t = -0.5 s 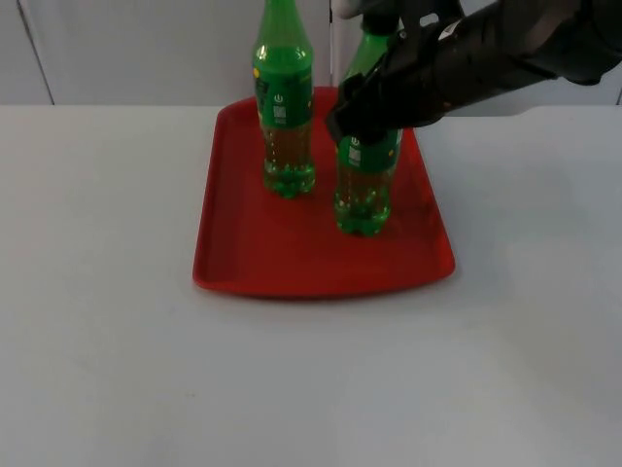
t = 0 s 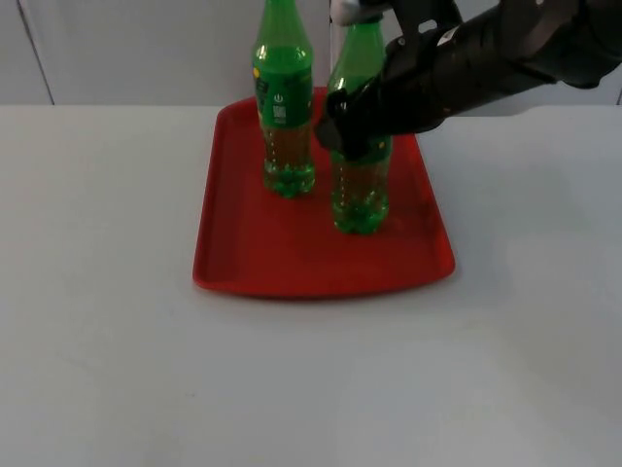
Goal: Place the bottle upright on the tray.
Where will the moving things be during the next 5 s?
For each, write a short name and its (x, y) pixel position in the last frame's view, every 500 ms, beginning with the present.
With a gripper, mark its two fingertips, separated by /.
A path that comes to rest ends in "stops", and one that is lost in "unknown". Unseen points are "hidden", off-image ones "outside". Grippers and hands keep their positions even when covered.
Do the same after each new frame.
robot's right gripper: (333, 132)/(392, 103) (332, 135)/(391, 106) (331, 148)/(389, 119) (384, 157)/(442, 138) (450, 167)/(512, 140) (553, 141)/outside outside outside outside outside outside

